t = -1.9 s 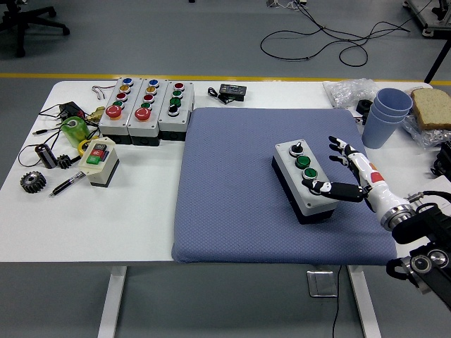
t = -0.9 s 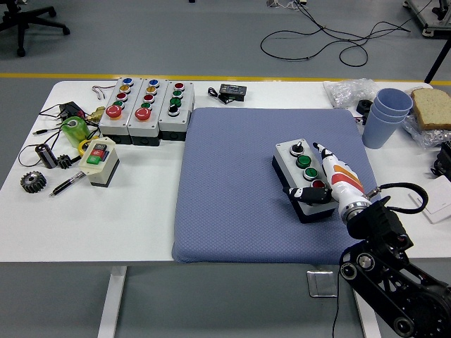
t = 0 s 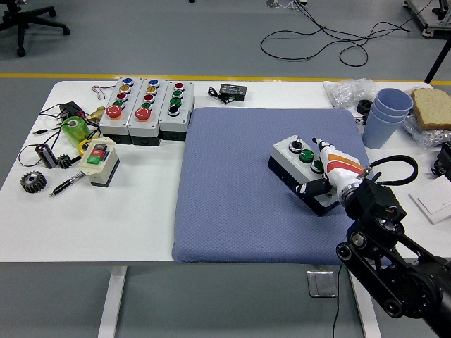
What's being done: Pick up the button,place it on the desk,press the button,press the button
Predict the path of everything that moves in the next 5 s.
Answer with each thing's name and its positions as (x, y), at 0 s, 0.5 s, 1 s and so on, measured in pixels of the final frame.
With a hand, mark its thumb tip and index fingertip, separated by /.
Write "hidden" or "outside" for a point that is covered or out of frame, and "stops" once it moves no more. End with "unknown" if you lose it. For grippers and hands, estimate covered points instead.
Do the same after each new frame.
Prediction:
grey four-button control box: (306, 175) (311, 172) (319, 170) (301, 166) (264, 179) (270, 192) (278, 194) stops
white and black robot hand: (296, 189)/(313, 139) (304, 192)/(321, 144) (313, 189)/(329, 146) (296, 188)/(314, 142) (266, 203)/(258, 154) (273, 213)/(261, 166) (281, 217)/(270, 170) (284, 217)/(273, 170) (285, 218)/(275, 170) (283, 217)/(268, 170) (278, 200)/(268, 139)

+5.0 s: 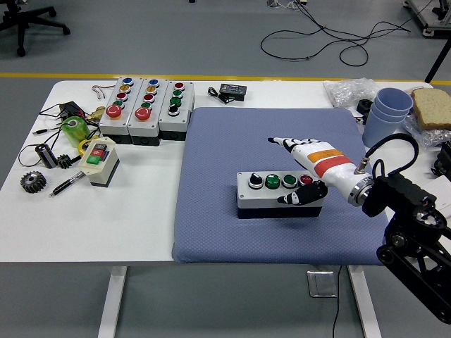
white and black robot hand: (278, 200)/(268, 139) (301, 183)/(300, 132) (303, 193)/(308, 159) (304, 206)/(309, 173) (303, 212)/(309, 180) (302, 213)/(308, 181) (290, 206)/(295, 176) (283, 211)/(289, 182) (283, 211)/(289, 182) (292, 169)/(302, 134) (338, 153)/(334, 120)

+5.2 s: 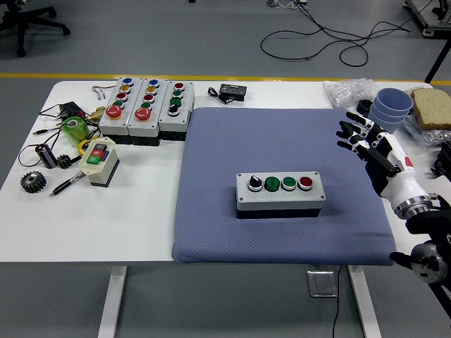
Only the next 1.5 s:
white and black robot hand: (357, 147)/(347, 114) (370, 151)/(353, 128) (373, 151)/(356, 128) (375, 151)/(357, 127)

